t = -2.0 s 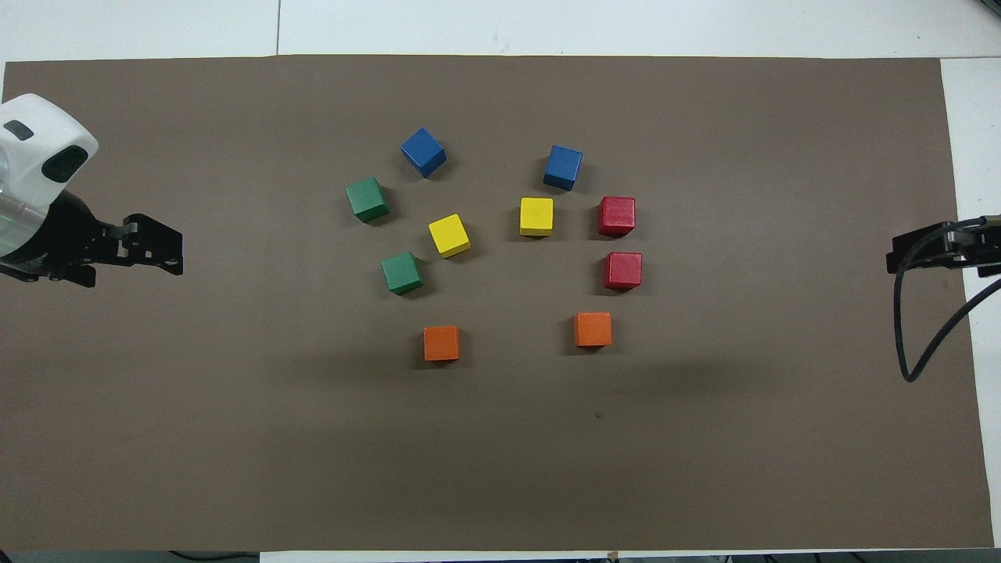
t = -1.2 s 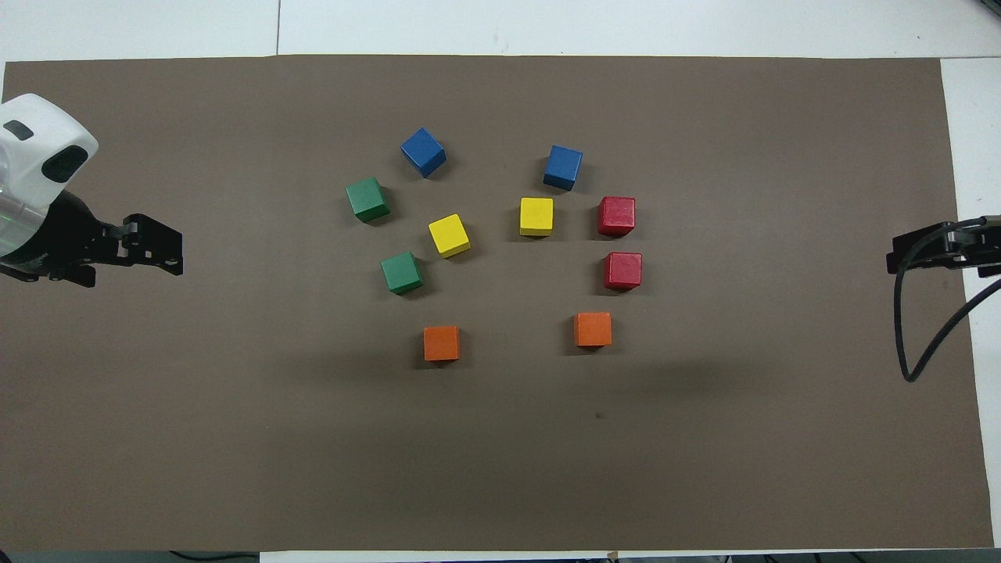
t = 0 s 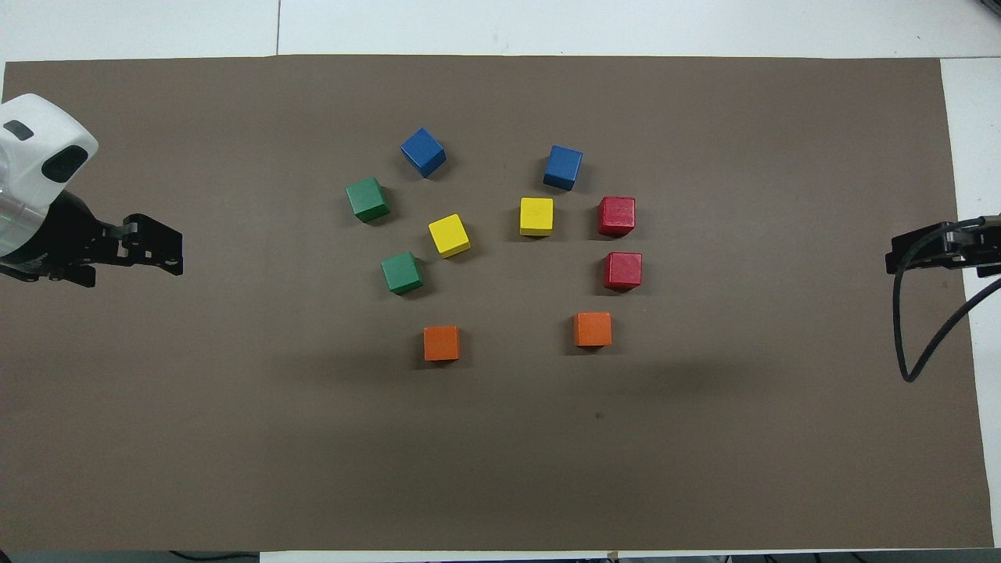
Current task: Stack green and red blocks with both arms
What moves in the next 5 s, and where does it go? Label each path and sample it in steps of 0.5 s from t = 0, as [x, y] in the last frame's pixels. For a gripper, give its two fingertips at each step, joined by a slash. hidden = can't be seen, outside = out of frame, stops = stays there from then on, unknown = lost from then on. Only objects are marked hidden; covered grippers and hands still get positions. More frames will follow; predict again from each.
robot's left gripper: [173, 264]/[90, 276] [173, 264]/[90, 276] [173, 264]/[90, 276] [173, 264]/[90, 276] [173, 264]/[90, 276] [173, 264]/[90, 276] [173, 264]/[90, 276] [173, 264]/[90, 276] [173, 264]/[90, 276] [212, 242]/[133, 264] [300, 201]/[235, 225]
robot's right gripper: [979, 267]/[893, 263] [978, 266]/[892, 263] [971, 265]/[885, 262] [921, 260]/[835, 257] [871, 256]/[790, 251] [823, 253]/[745, 245] [746, 251]/[673, 241] [696, 249]/[629, 244] [689, 257]/[625, 258] [682, 262]/[621, 263] [673, 259]/[614, 260]

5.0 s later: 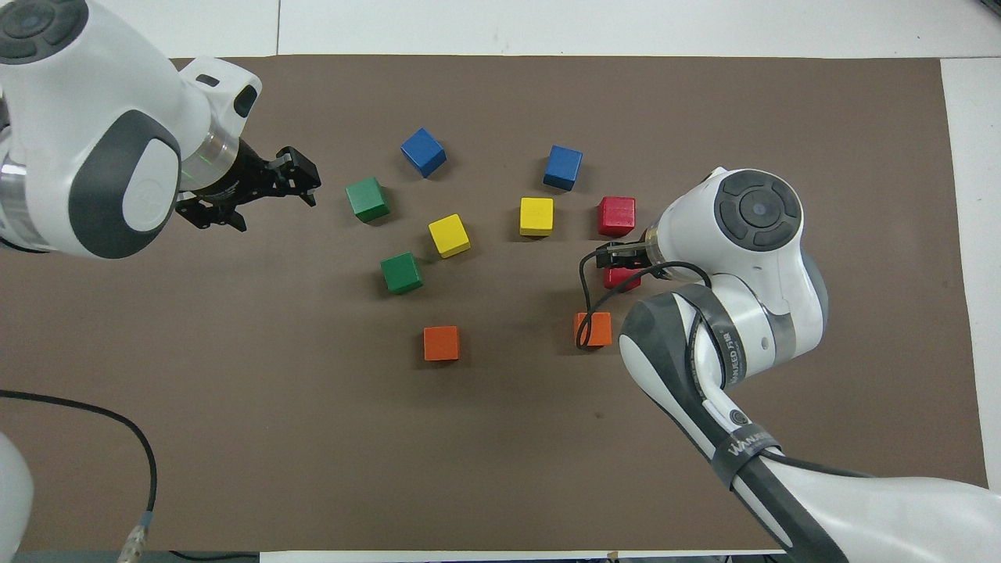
green cube: [368, 199] [368, 199] [368, 199] [368, 199] [368, 199] [368, 201] [369, 202] [369, 203] [338, 209] [255, 226] [208, 244]
red cube: [623, 271] [623, 271] [623, 271] [623, 271] [623, 271] [623, 271] [623, 271] [626, 271] [657, 260] [733, 232] [783, 238]
robot's left gripper: [305, 198]/[241, 221] [327, 164]/[269, 190] [358, 161]/[305, 185] [382, 164]/[331, 187] [387, 179]/[337, 200] [392, 184]/[343, 205] [392, 185]/[344, 206] [391, 187]/[346, 207] [375, 193]/[347, 205] [284, 209]/[249, 214] [223, 241]/[189, 241]
robot's right gripper: [673, 259]/[614, 260] [661, 253]/[605, 255] [658, 255]/[603, 255] [659, 262]/[604, 260] [651, 270]/[597, 268] [651, 271]/[596, 269] [650, 272]/[596, 270] [642, 271]/[611, 269] [650, 262]/[617, 260] [743, 223]/[707, 223] [830, 232]/[794, 235]

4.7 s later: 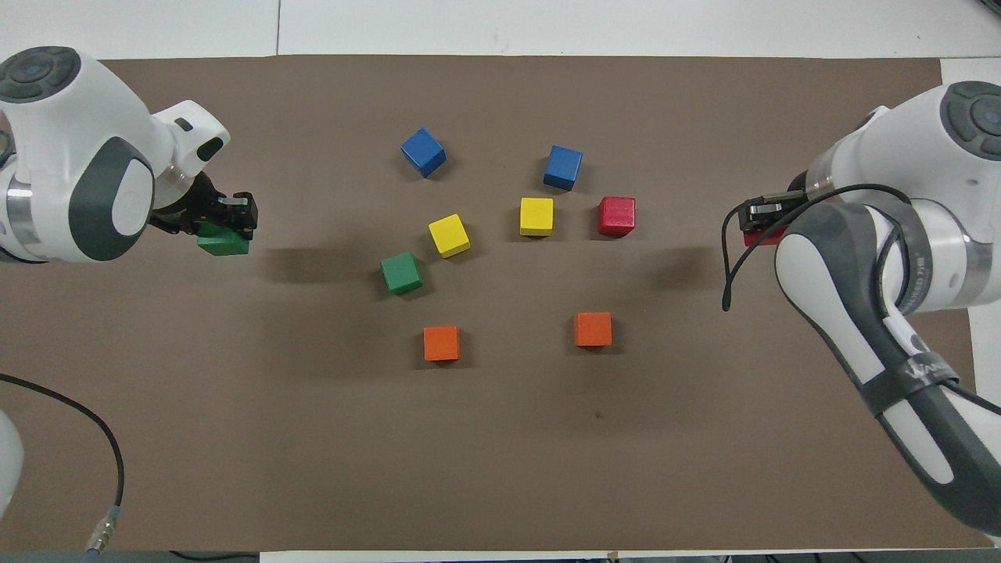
green cube: [222, 236] [199, 250] [187, 262] [192, 271] [195, 274] [196, 274] [197, 275] [200, 274] [200, 274] [200, 274] hidden
red cube: [765, 227] [795, 246] [811, 259] [801, 260] [799, 258] [799, 257] [799, 257] [799, 257] hidden hidden [799, 257]
robot's left gripper: [245, 231]/[210, 233] [216, 250]/[183, 249] [207, 258]/[175, 258] [210, 266]/[178, 266] [213, 270]/[182, 270] [214, 268]/[182, 268] [215, 269]/[184, 271] [217, 269]/[185, 271] [216, 255]/[160, 258] [243, 217]/[183, 229] [353, 223]/[297, 246]
robot's right gripper: [784, 224]/[748, 226] [841, 241]/[807, 244] [829, 254]/[796, 257] [818, 259]/[787, 262] [815, 254]/[784, 257] [818, 254]/[781, 258] [830, 251]/[776, 257] [842, 237]/[786, 242] [831, 187]/[767, 190] [750, 164]/[688, 167] [668, 177]/[608, 174]

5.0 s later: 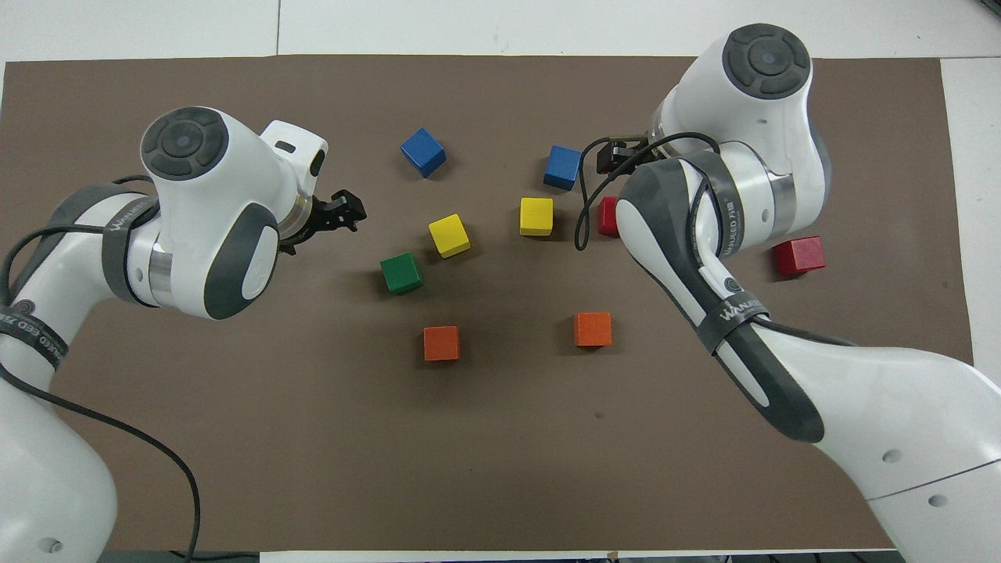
green cube: [402, 274] [402, 274] [402, 274] [402, 274] [403, 274] [404, 275] [404, 275] [404, 274] [357, 270] [262, 262] [173, 255]
red cube: [616, 216] hidden [616, 216] [616, 216] [616, 216] [619, 215] hidden hidden [779, 189] [809, 223] [836, 255]
robot's left gripper: [350, 223]/[294, 245] [399, 233]/[345, 257] [421, 242]/[369, 266] [423, 249]/[371, 271] [424, 254]/[377, 274] [424, 255]/[377, 274] [423, 257]/[377, 276] [420, 264]/[390, 276] [390, 260]/[359, 271] [250, 254]/[214, 261] [190, 251]/[154, 252]
robot's right gripper: [672, 176]/[612, 174] [648, 180]/[589, 177] [646, 189]/[591, 186] [643, 198]/[589, 195] [645, 210]/[592, 208] [642, 212]/[597, 210] [638, 209]/[607, 207] [709, 164]/[672, 164] [826, 177]/[788, 186] [847, 231]/[811, 238] [859, 245]/[824, 250]

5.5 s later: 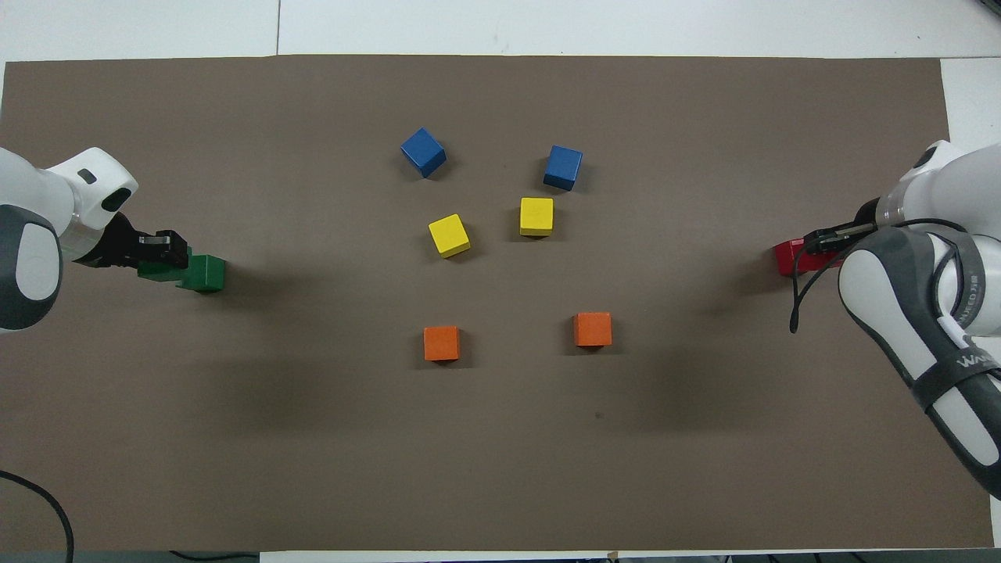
robot's left gripper: [179, 259]/[144, 262] [187, 261]/[153, 265] [189, 263]/[155, 267] [189, 264]/[155, 268] [192, 265]/[159, 268] [193, 263]/[160, 266] [195, 263]/[162, 266] [196, 264]/[162, 266] [206, 267]/[148, 269] [173, 246]/[109, 250] [117, 271]/[40, 275]
robot's right gripper: [845, 241]/[811, 246] [825, 235]/[791, 240] [825, 238]/[792, 243] [831, 241]/[797, 245] [829, 245]/[796, 249] [832, 244]/[799, 250] [833, 244]/[800, 251] [831, 244]/[798, 251] [830, 244]/[797, 250] [845, 241]/[788, 252] [845, 241]/[788, 252]

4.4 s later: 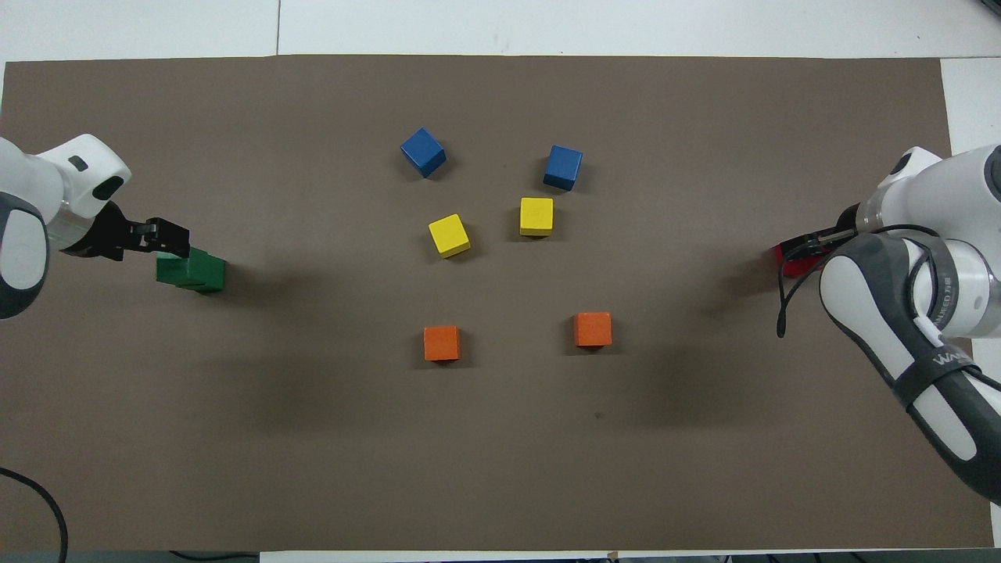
robot's left gripper: [181, 248]/[119, 252] [122, 265]/[46, 269] [118, 278]/[40, 282] [141, 279]/[65, 280] [130, 267]/[51, 269] [116, 261]/[34, 262] stops
robot's right gripper: [845, 241]/[788, 252] [845, 241]/[788, 252] [846, 241]/[788, 252] [849, 240]/[792, 251] [852, 240]/[795, 251] [859, 241]/[801, 251] [857, 238]/[799, 247] [859, 211]/[796, 219] [912, 206]/[838, 212] [961, 241]/[878, 247] [984, 248]/[897, 253]

